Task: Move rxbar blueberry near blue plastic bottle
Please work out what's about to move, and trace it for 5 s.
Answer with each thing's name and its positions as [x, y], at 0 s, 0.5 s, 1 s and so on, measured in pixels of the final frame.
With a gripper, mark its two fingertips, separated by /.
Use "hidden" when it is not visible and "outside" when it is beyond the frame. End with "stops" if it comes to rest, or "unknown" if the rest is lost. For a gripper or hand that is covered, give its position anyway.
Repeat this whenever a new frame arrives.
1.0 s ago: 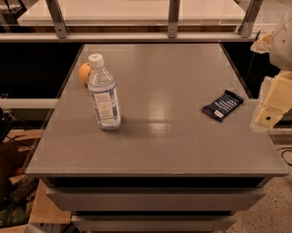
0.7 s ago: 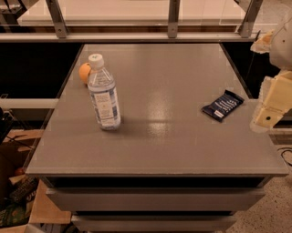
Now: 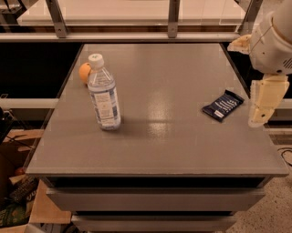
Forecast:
robot gripper: [229, 49]/[253, 125] [224, 51]/[256, 123] [219, 54]/[260, 120] [215, 60]/[262, 120] [211, 75]/[262, 124] [207, 88]/[260, 129] [204, 92]/[255, 130] [206, 94]/[250, 128] [212, 98]/[243, 121] [218, 100]/[238, 117] [216, 98]/[233, 112]

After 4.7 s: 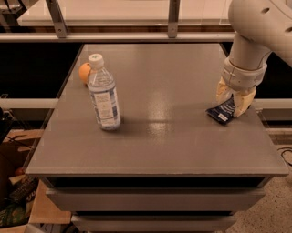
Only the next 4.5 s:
dark blue rxbar blueberry: [228, 109] [222, 104] [217, 99] [206, 96] [180, 101] [155, 104] [139, 102] [135, 102] [132, 102] [130, 102]
robot gripper: [220, 101]/[236, 116] [215, 96]/[231, 110] [210, 91]/[225, 104] [199, 89]/[215, 101] [171, 96]/[190, 104] [145, 101]/[166, 106] [128, 99]/[149, 104] [124, 96]/[146, 101] [119, 93]/[144, 99] [116, 91]/[142, 97]

